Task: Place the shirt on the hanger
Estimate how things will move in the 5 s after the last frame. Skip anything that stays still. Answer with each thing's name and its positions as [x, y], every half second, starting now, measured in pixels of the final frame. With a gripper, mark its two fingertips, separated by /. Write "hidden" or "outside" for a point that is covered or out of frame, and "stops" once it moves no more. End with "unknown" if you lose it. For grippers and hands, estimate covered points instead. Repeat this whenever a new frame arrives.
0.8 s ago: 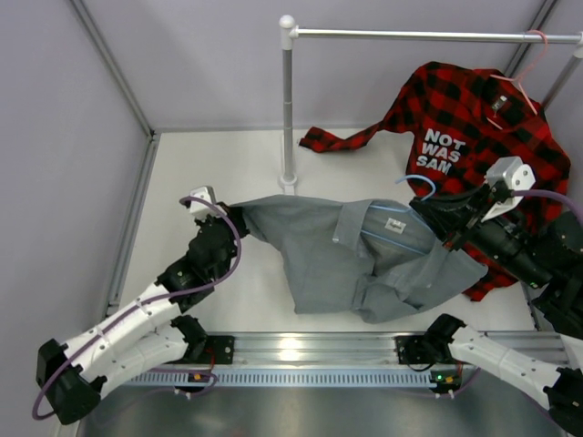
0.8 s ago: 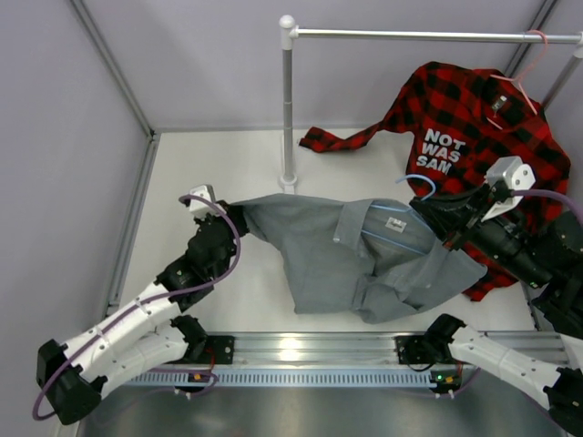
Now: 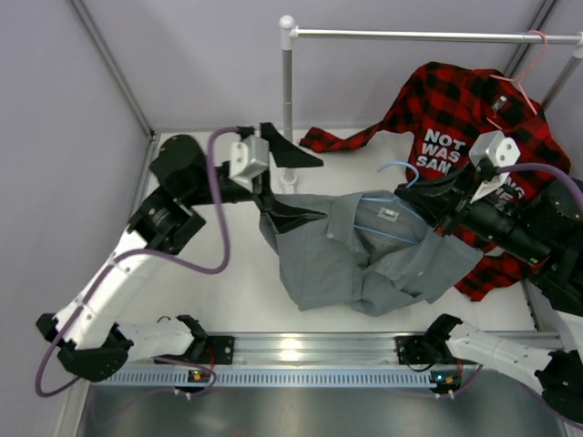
grey button-up shirt: [366, 251] [366, 259] [366, 268] [353, 272] [362, 267] [394, 231] [444, 154] [443, 163] [413, 197] [394, 196] [381, 184]
light blue hanger: [392, 212] [389, 221] [385, 231] [370, 241] [376, 232] [418, 177] [477, 72] [478, 81] [423, 117] [397, 97] [394, 79]
robot's left gripper: [323, 162]/[327, 211] [350, 209]/[343, 232] [348, 225]/[347, 226] [333, 235]/[333, 235] [333, 234]/[333, 234] [271, 134]/[302, 155] [184, 173]/[223, 176] [184, 202]/[223, 206] [174, 205]/[213, 203] [152, 212]/[189, 201] [151, 213]/[188, 202]
robot's right gripper: [395, 186]/[396, 185] [387, 196]/[387, 196] [380, 212]/[387, 199] [424, 280]/[439, 247] [392, 263]/[393, 262] [439, 210]/[439, 210] [485, 98]/[485, 98] [471, 129]/[471, 129] [417, 166]/[417, 166] [392, 133]/[392, 133] [384, 102]/[385, 102]

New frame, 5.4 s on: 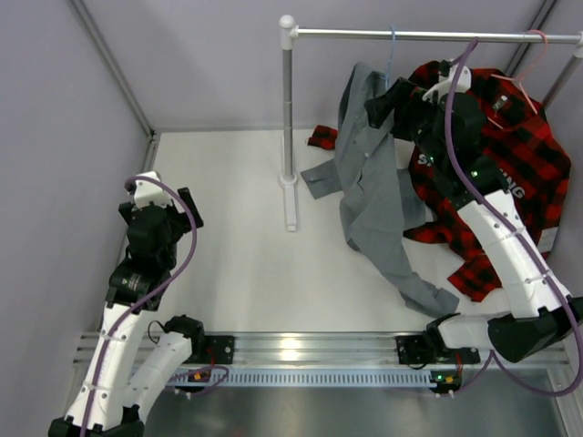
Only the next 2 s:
robot's left gripper: [154, 212]/[190, 203] [163, 216]/[199, 208] [169, 232]/[203, 226] [170, 232]/[204, 227] [175, 232]/[209, 228]
robot's right gripper: [368, 103]/[400, 111] [446, 180]/[489, 184] [452, 220]/[495, 225] [443, 226]/[485, 229] [439, 226]/[481, 228]

